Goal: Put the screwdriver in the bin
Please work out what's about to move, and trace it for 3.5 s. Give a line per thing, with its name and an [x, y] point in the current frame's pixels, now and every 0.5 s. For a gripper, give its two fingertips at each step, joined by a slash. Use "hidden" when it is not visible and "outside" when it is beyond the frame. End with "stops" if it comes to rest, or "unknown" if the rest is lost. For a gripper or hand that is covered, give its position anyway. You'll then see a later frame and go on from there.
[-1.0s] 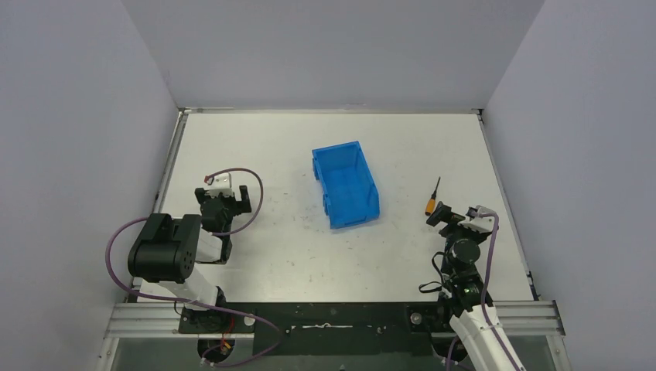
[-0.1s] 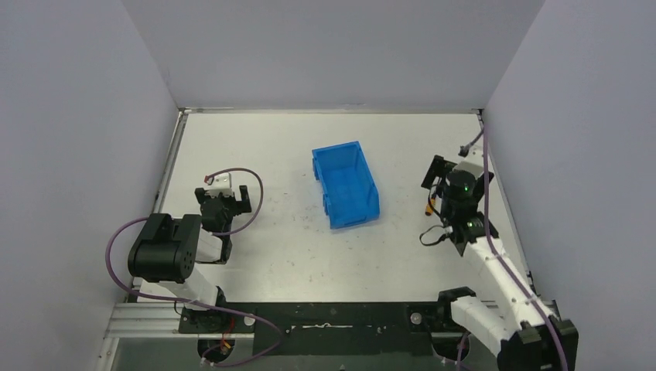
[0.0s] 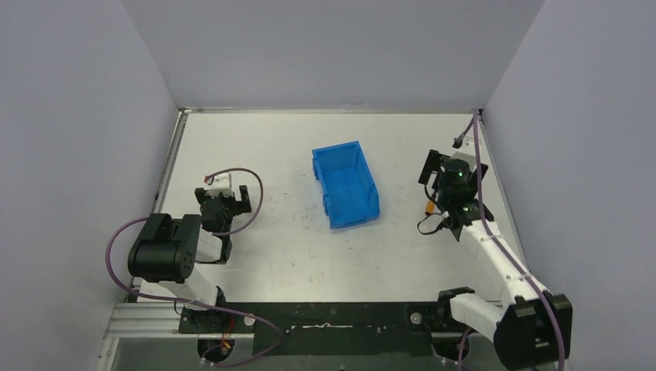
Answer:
orange-handled screwdriver: [433, 198] [433, 198] [435, 197] [364, 147] hidden hidden hidden [341, 196]
right gripper: [432, 152]/[486, 165] [428, 184]/[454, 189] [433, 191]/[440, 192] [364, 154]/[371, 152] [338, 184]/[345, 182] [349, 178]/[369, 176] [377, 156]/[418, 157] [399, 152]/[452, 156]

